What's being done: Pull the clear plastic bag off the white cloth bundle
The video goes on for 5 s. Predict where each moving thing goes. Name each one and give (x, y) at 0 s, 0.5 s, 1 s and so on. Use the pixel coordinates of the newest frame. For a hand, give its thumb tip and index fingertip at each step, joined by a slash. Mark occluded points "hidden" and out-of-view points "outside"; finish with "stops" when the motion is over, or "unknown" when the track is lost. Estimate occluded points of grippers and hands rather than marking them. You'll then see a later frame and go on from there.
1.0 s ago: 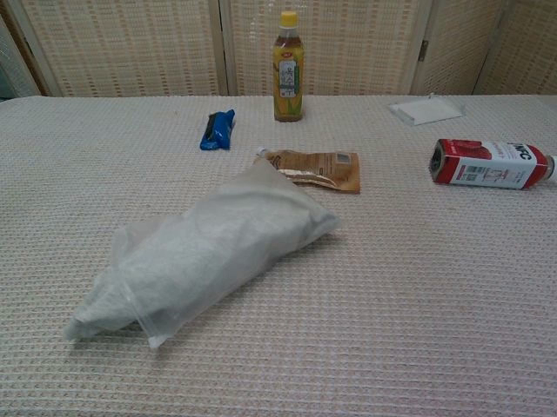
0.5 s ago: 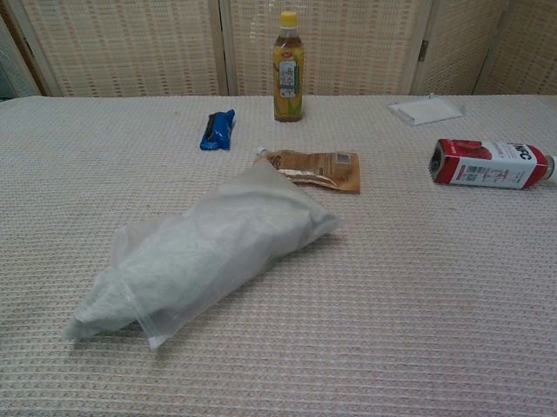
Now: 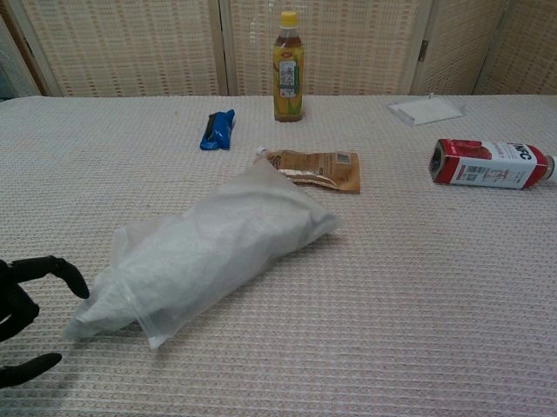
clear plastic bag: (217, 245) (217, 245) (217, 245) (217, 245) (217, 245) (217, 244) (217, 242) (217, 241) (222, 238) (268, 222) (349, 217)
white cloth bundle: (207, 250) (207, 250) (207, 250) (207, 250) (207, 249) (208, 247) (209, 245) (208, 243) (211, 241) (198, 242) (127, 263)
left robot hand: (59, 357)/(85, 295) (94, 342)/(104, 299) (107, 325)/(112, 296) (113, 312)/(114, 300) (114, 306)/(116, 294) (115, 297)/(118, 285) (115, 291)/(118, 279) (114, 284)/(117, 273) (111, 277)/(113, 265) (53, 249)/(55, 236) outside
right robot hand: outside outside outside outside (433, 241)/(430, 216) (363, 231)/(366, 217) (342, 233)/(344, 218) (333, 233)/(334, 215) (336, 226)/(343, 218) (384, 208)/(392, 200) (465, 200)/(470, 188)

